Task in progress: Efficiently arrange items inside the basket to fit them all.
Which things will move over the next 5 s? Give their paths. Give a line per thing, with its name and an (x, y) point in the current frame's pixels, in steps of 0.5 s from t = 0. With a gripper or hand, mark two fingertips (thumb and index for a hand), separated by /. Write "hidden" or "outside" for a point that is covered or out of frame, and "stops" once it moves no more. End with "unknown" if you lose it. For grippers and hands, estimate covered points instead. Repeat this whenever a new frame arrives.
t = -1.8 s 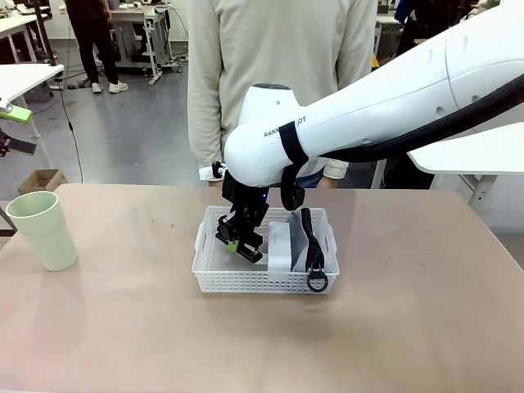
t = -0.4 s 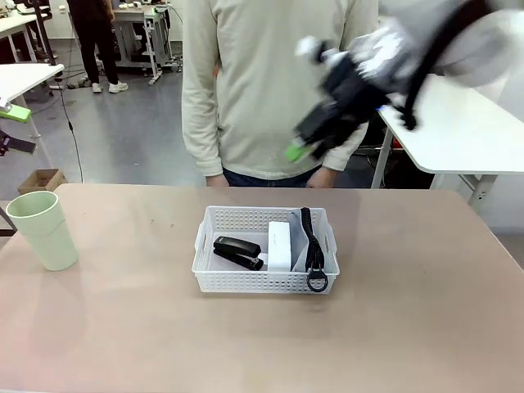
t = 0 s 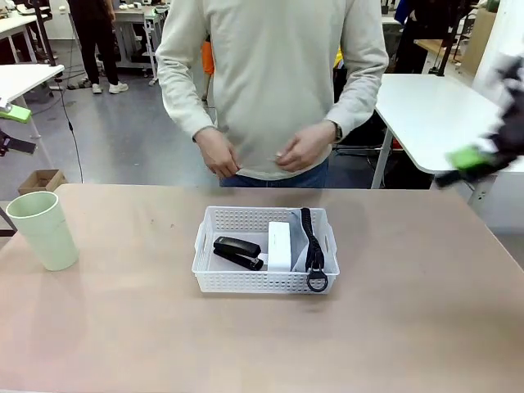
black stapler: (238, 253) (239, 254) (257, 253) (261, 254) stops
hand on the left: (240, 167)/(234, 174) (229, 231)/(225, 248) (240, 221)/(243, 241) (239, 212)/(242, 229) (215, 176)/(212, 184) (200, 202)/(195, 212) (199, 202)/(194, 211) (202, 201)/(197, 211) (212, 200)/(207, 210) (226, 200)/(221, 210) (227, 200)/(222, 210)
hand on the right: (278, 155)/(276, 162) (230, 211)/(234, 239) (231, 213)/(238, 244) (251, 195)/(258, 225) (305, 173)/(306, 181) (300, 192)/(303, 203) (302, 194)/(305, 205) (303, 195)/(306, 206) (308, 196)/(310, 206) (319, 196)/(321, 206) (320, 196)/(322, 207)
robot's left gripper: (28, 118)/(35, 147) (28, 118)/(35, 148) (28, 119)/(35, 148) (28, 119)/(35, 148) (33, 128)/(38, 147) (6, 123)/outside (10, 130)/(3, 127) outside outside outside outside/(11, 232)
robot's right gripper: (446, 190)/(467, 166) (517, 254)/outside (514, 236)/outside stops

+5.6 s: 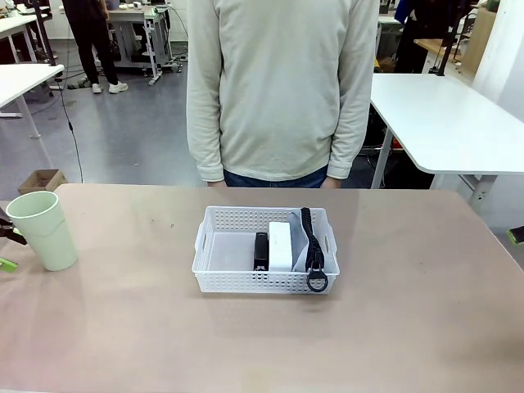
light green cup: (43, 230) (43, 230) (43, 230) (45, 231) (47, 233) (48, 232) (51, 231) (41, 214) (22, 184) (4, 153) (0, 147)
robot's left gripper: (14, 268)/(28, 242) (27, 264)/(36, 238) (35, 265)/(45, 240) (45, 259)/(55, 233) (47, 254)/(59, 229) (50, 246)/(59, 225) (54, 242)/(61, 226) (53, 241)/(61, 224) (51, 226)/(52, 223) outside/(1, 160) outside

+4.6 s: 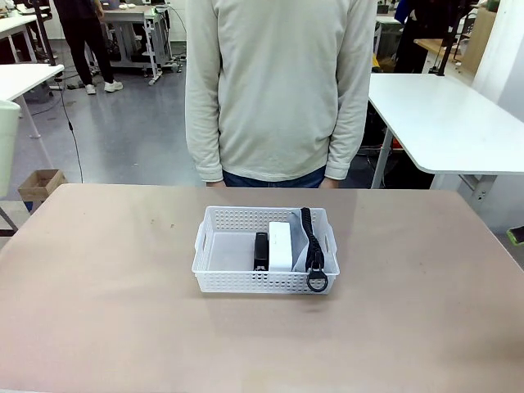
light green cup: (0, 147) (0, 147) (35, 157) (94, 174) (154, 191) (190, 204) (220, 217) (236, 228) (231, 239) (232, 242) (234, 243)
robot's left gripper: outside outside (24, 152)/(16, 147) (189, 204)/(164, 200) (180, 197)/(155, 195) (225, 217)/(189, 222) (260, 209)/(225, 217) (255, 221)/(221, 228) (248, 233)/(213, 235) (252, 238)/(217, 240) (253, 238)/(219, 240)

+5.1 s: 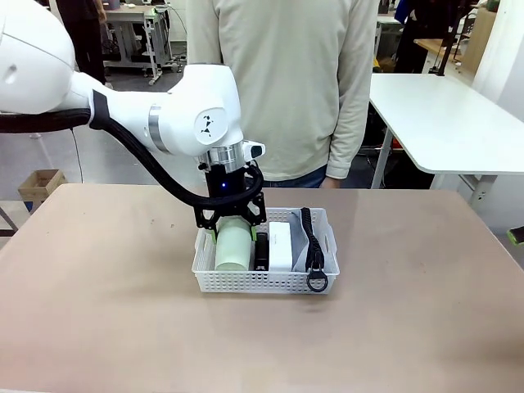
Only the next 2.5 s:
robot's left gripper: (253, 239)/(219, 241) (252, 245)/(218, 247) (255, 243)/(217, 244) (256, 239)/(218, 240) (226, 183)/(188, 194) (96, 176)/(86, 210)

